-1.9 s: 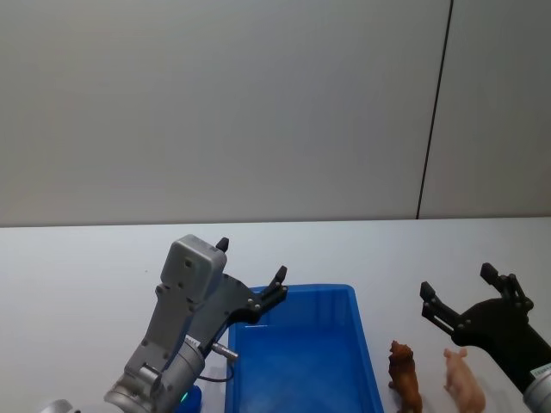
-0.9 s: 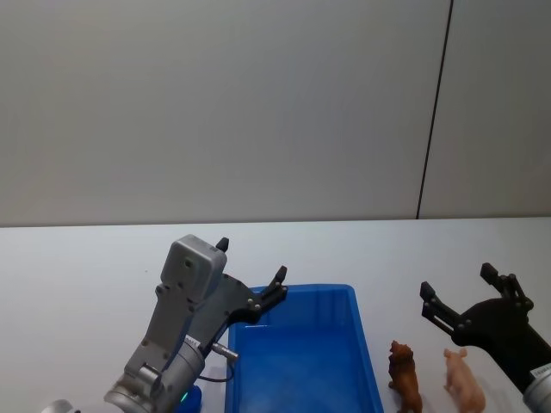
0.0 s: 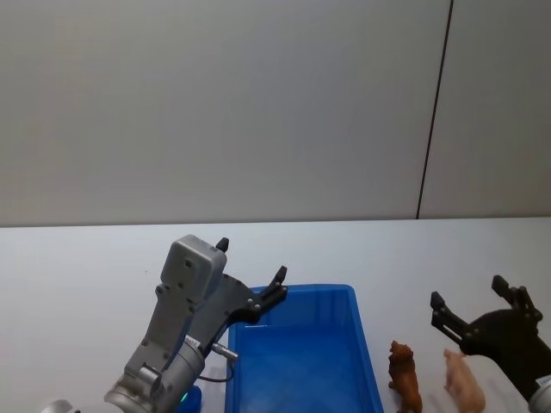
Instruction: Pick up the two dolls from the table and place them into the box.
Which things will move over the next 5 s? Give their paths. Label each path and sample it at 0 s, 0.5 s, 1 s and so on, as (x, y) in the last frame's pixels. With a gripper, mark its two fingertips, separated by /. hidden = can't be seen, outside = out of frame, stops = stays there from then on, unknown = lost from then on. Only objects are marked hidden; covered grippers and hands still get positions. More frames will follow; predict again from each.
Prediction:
pink toy pig: (464, 382) (464, 382) (464, 382) (464, 382) (464, 382) (462, 374) (446, 345) (399, 314) (322, 354) (283, 388) (275, 392)
robot's right gripper: (434, 298)/(492, 282) (443, 325)/(502, 310) (446, 358)/(503, 342) (447, 383)/(503, 367) (450, 392)/(488, 381) (454, 390)/(475, 383) (442, 356)/(463, 348) (395, 325)/(415, 315) (327, 325)/(349, 310) (301, 340)/(345, 309) (331, 334)/(381, 304)

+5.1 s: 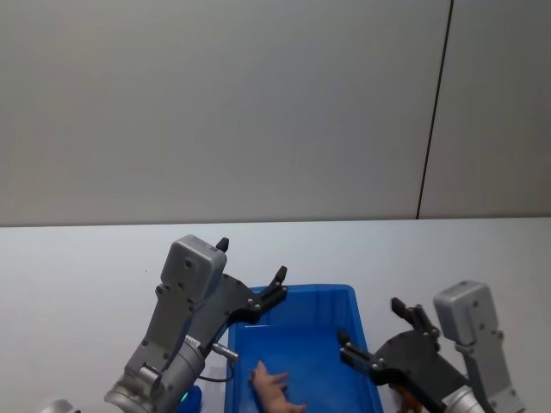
pink toy pig: (274, 392) (274, 392) (274, 392) (274, 392) (274, 392) (274, 392) (274, 392) (274, 392) (272, 393) (260, 395) (260, 395)
brown toy lion: (405, 379) (405, 379) (405, 379) (405, 379) (406, 377) (410, 371) (380, 337) (350, 304) (307, 384) (313, 401) (313, 401)
robot's right gripper: (340, 334)/(391, 305) (378, 344)/(433, 320) (388, 370)/(443, 348) (390, 390)/(438, 371) (399, 398)/(423, 389) (408, 392)/(423, 386) (400, 349)/(415, 342) (354, 314)/(369, 307) (318, 311)/(347, 295) (324, 308)/(375, 283) (373, 308)/(428, 289)

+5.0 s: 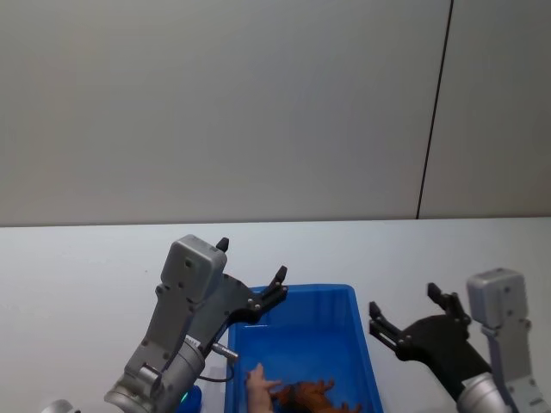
blue rubber duck: (183, 395) (183, 395) (183, 395) (183, 395) (183, 395) (183, 395) (183, 395) (181, 395) (183, 392) (186, 357) (190, 313)
robot's left gripper: (224, 242)/(279, 269) (224, 242)/(279, 270) (198, 254)/(253, 280) (161, 280)/(215, 304) (145, 311)/(197, 334) (145, 336)/(194, 359) (147, 354)/(195, 377) (160, 367)/(189, 382) (171, 372)/(184, 379) (178, 348)/(187, 353) (176, 296)/(182, 299)
robot's right gripper: (373, 308)/(428, 289) (400, 313)/(457, 297) (408, 315)/(466, 300) stops

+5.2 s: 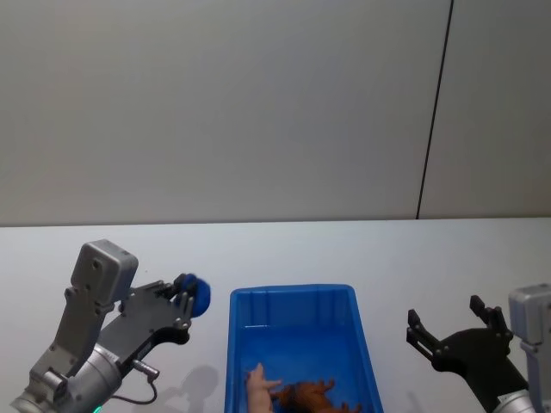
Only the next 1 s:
blue rubber duck: (192, 296) (235, 274) (288, 313)
robot's left gripper: (183, 280)/(188, 282) (223, 254)/(228, 257) (256, 243)/(279, 260)

